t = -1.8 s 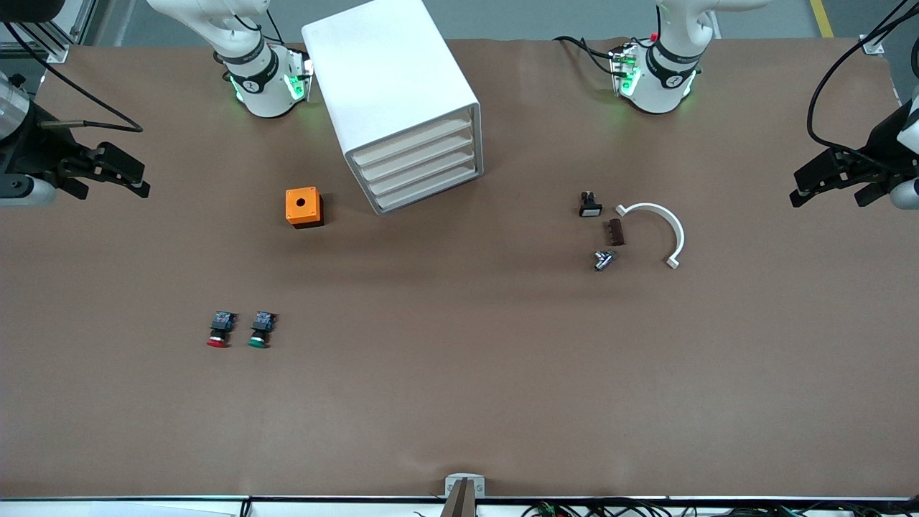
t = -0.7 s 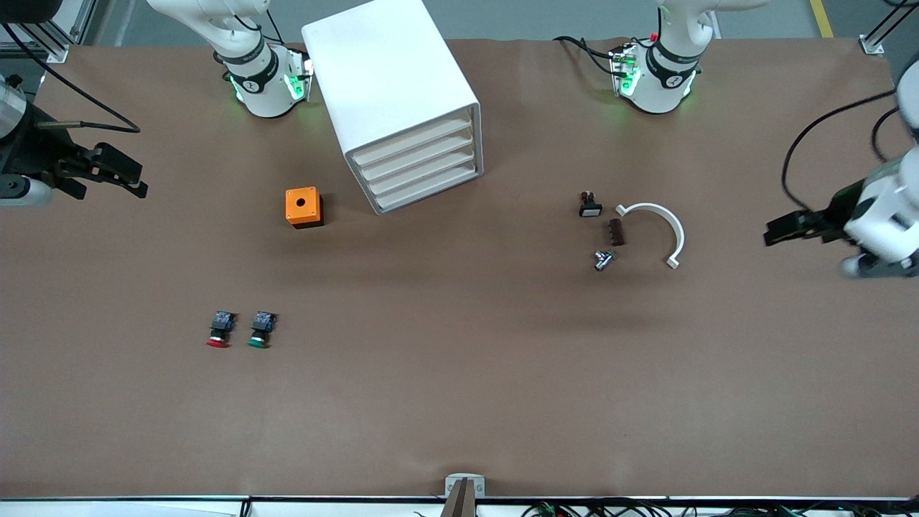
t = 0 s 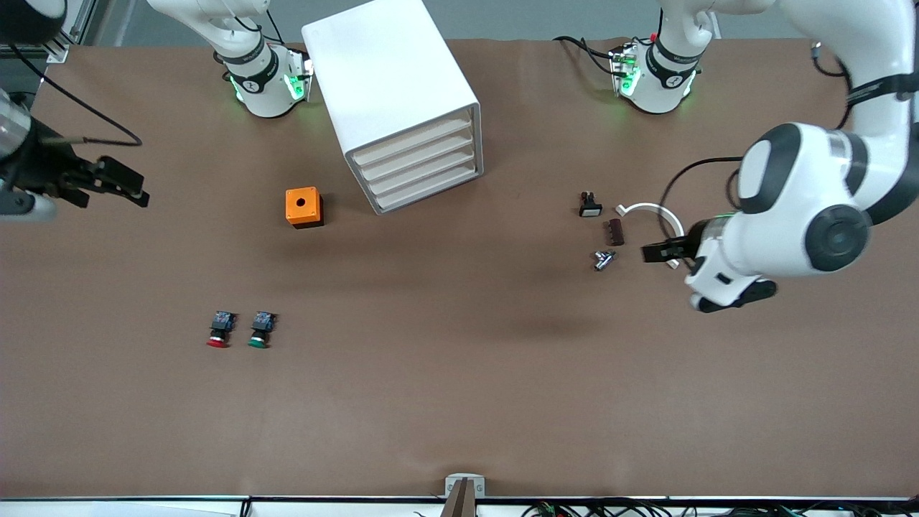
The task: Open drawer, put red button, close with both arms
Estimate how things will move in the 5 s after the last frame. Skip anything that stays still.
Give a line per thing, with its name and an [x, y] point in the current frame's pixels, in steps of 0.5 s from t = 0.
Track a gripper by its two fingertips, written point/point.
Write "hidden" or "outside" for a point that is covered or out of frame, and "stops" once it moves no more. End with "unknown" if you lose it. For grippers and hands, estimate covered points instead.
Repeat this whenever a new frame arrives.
red push button: [221, 329] [221, 329] [221, 329] [221, 329] [221, 329] [221, 329] [221, 329] [221, 329] [220, 319] [242, 292] [310, 249]
white drawer: [398, 106] [398, 106] [398, 106] [398, 106] [398, 106] [398, 106] [398, 106] [398, 106] [398, 106] [412, 140] [425, 167]
robot's left gripper: [645, 250]/[689, 239] [548, 249]/[578, 216] [498, 245]/[508, 205] [472, 224]/[472, 191] [447, 197]/[446, 176] [432, 176]/[432, 160] [426, 156]/[424, 142] [425, 149]/[424, 141] [425, 145]/[424, 142] [434, 167]/[434, 163] [452, 194]/[451, 190]
robot's right gripper: [92, 204]/[147, 204] [120, 253]/[167, 255] [147, 293]/[189, 297] [175, 319]/[213, 326] [197, 324]/[232, 330] [201, 319]/[234, 326] [215, 317]/[235, 321] [219, 319]/[234, 322] [220, 305]/[236, 310] [247, 273]/[263, 282] [312, 232]/[326, 244]

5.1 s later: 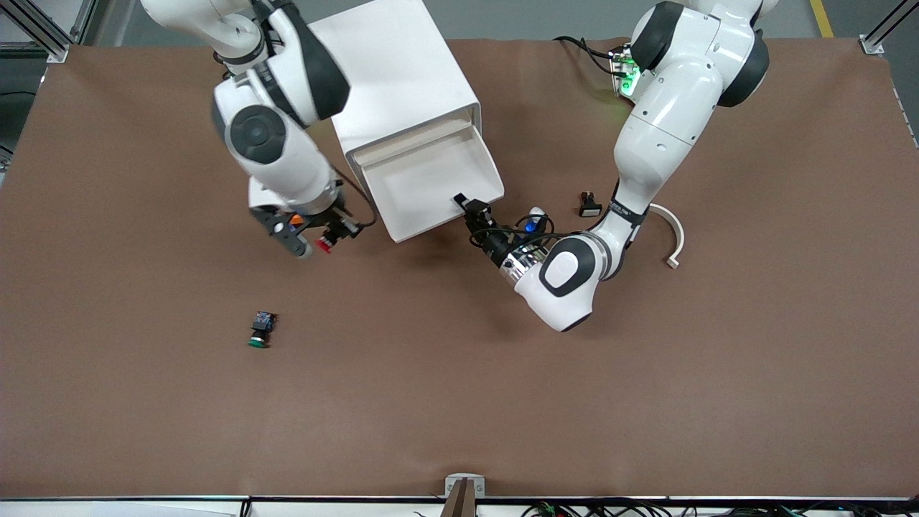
red push button: [330, 237] [392, 203] [430, 193] [447, 188] [448, 188] [449, 187] [449, 187] hidden hidden hidden hidden
white drawer: [429, 175] [429, 175] [429, 175] [429, 175] [429, 175] [429, 175] [429, 174] [428, 173] [411, 137] [402, 116] [400, 111]
robot's left gripper: [455, 198]/[455, 195] [457, 209]/[458, 196] [460, 239]/[475, 206] [470, 267]/[492, 229] [474, 288]/[499, 254] [471, 304]/[502, 277] [445, 290]/[481, 271] [423, 259]/[461, 244] [402, 224]/[439, 210] [394, 199]/[428, 182] [391, 186]/[423, 167]
robot's right gripper: [336, 219]/[350, 231] [400, 186]/[411, 200] [441, 182]/[450, 196] [457, 175]/[464, 189] [455, 162]/[474, 193] [392, 184]/[425, 214] [273, 218]/[318, 237] [141, 239]/[192, 244] [90, 235]/[143, 240] [90, 236]/[145, 240] [74, 224]/[131, 228]

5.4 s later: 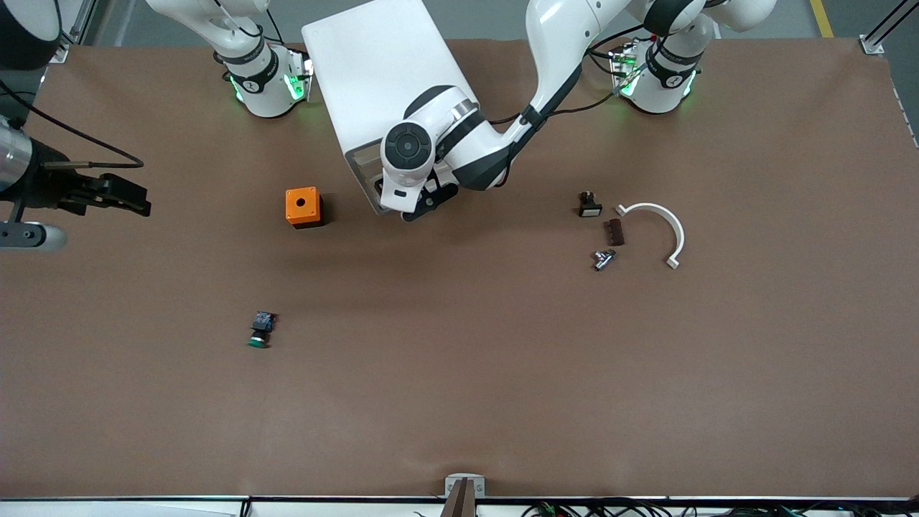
robot's left gripper: [390, 186]/[423, 166] [391, 190]/[423, 169] [412, 208]/[447, 182] [516, 168]/[563, 147] [642, 167]/[698, 153] [732, 183]/[790, 179] [776, 193]/[831, 192] [800, 213]/[859, 212] [802, 216]/[863, 217] [798, 219]/[859, 219] [795, 218]/[856, 219]
robot's right gripper: [88, 209]/[147, 210] [82, 210]/[140, 213] [72, 214]/[130, 219] [77, 211]/[134, 216] [83, 206]/[138, 211] [81, 202]/[136, 206] stops

